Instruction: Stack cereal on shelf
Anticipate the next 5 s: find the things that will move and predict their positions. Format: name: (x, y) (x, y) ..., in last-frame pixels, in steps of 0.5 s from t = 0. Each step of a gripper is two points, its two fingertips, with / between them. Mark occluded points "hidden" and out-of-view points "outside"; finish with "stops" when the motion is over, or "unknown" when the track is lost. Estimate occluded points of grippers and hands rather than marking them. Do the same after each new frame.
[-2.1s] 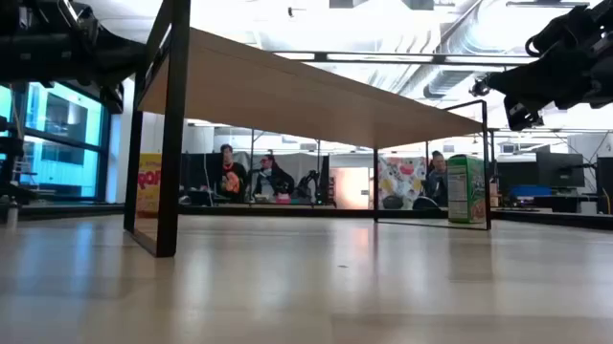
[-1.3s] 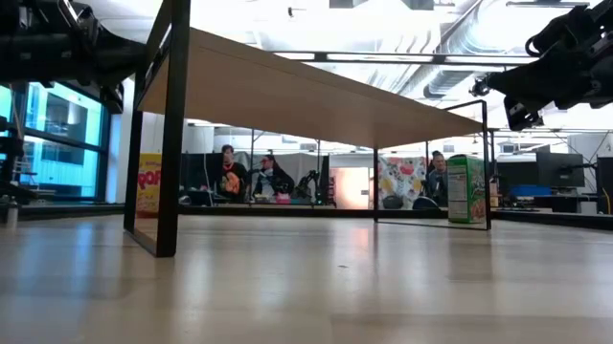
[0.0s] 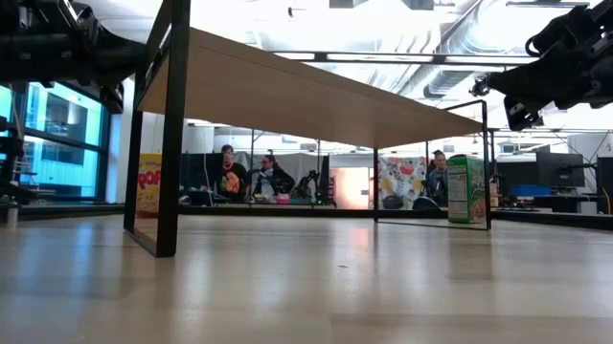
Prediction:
robot's right gripper: (489, 81)/(489, 81) (489, 81)/(489, 81) (489, 81)/(489, 81) (489, 81)/(489, 81) (489, 81)/(489, 81) (481, 66)/(481, 66) (517, 2)/(516, 4) (451, 73)/(474, 94) (448, 139)/(480, 147) (452, 162)/(484, 168) (460, 178)/(482, 181)

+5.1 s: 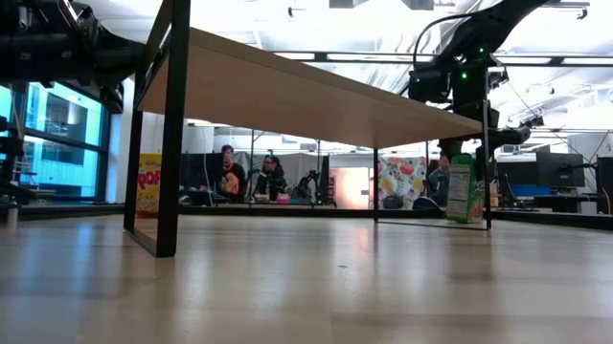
green Apple Jacks cereal box: (466, 189) (440, 103) (421, 26) (416, 19) (421, 48) (425, 68) (379, 64) (376, 71) (376, 81) (373, 85) (373, 86)
robot's right gripper: (462, 179)/(479, 181) (431, 109)/(440, 111) outside outside (431, 37)/(421, 44) (429, 62)/(418, 65) (378, 55)/(371, 57) (383, 68)/(374, 70) (377, 75)/(369, 78) (376, 77)/(368, 79) (377, 76)/(362, 80)

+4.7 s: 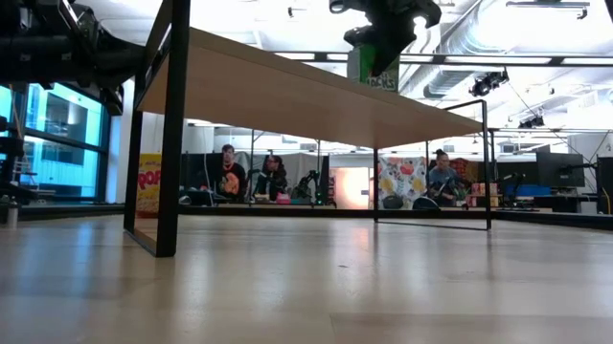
robot's left gripper: (162, 55)/(162, 55) (162, 55)/(162, 55) (162, 55)/(162, 55) (162, 55)/(162, 55) (162, 55)/(162, 55) (162, 56)/(162, 56) (159, 38)/(159, 38) outside outside outside outside
robot's right gripper: (374, 76)/(364, 80) (377, 76)/(361, 79) (368, 75)/(351, 75) (347, 39)/(333, 40) outside/(369, 3) outside outside outside outside outside outside

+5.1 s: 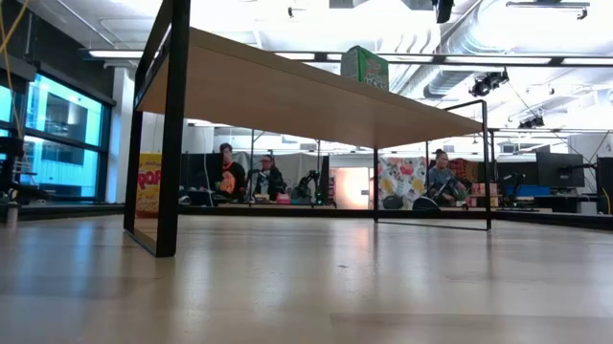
green Apple Jacks cereal box: hidden hidden hidden hidden hidden hidden (261, 0) (260, 21) (255, 25) (266, 39) (271, 45)
robot's left gripper: outside outside outside outside outside outside outside (262, 26)/(261, 10) (260, 32)/(257, 17) (264, 44)/(261, 26) (268, 14)/outside

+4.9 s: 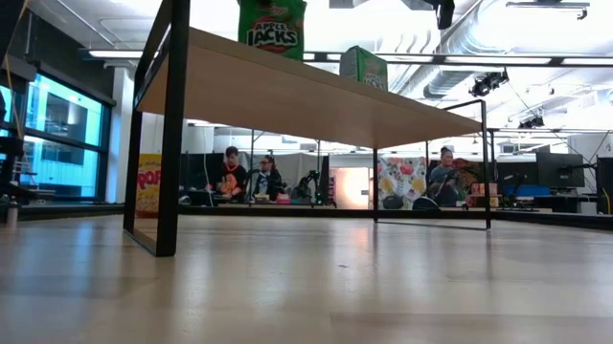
green Apple Jacks cereal box: (271, 45) (271, 45) (271, 45) (271, 45) (271, 45) (274, 40) (288, 24) (335, 40) (382, 55) (397, 68) (392, 80)
robot's left gripper: (269, 28)/(266, 4) outside outside outside outside outside outside outside outside outside outside
robot's right gripper: outside outside outside outside/(317, 28) (288, 9)/(294, 44) (273, 13)/(277, 42) outside/(295, 13) (413, 13)/(405, 24) (397, 33)/(391, 41) (402, 53)/(395, 60) (393, 61)/(386, 71)

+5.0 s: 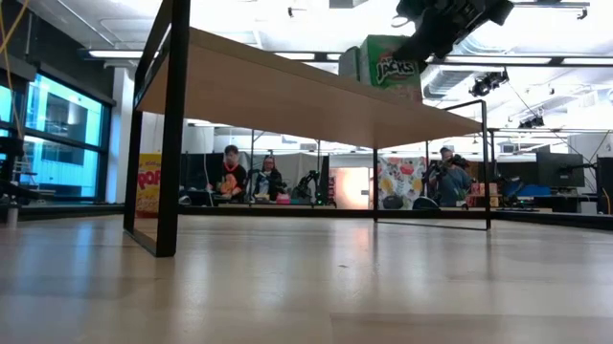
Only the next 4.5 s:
robot's left gripper: outside outside outside (242, 4)/outside (312, 73)/(312, 73) (334, 96)/(334, 96) (347, 81)/(347, 81) (350, 78)/(350, 78) (319, 68)/(319, 68) outside
robot's right gripper: (393, 61)/(386, 71) (402, 78)/(393, 90) (425, 50)/(418, 62) (426, 23)/(426, 26) (413, 59)/(413, 59) (409, 74)/(409, 74) (408, 76)/(408, 76) (406, 75)/(406, 75) (430, 66)/(430, 66) (441, 17)/(441, 17)

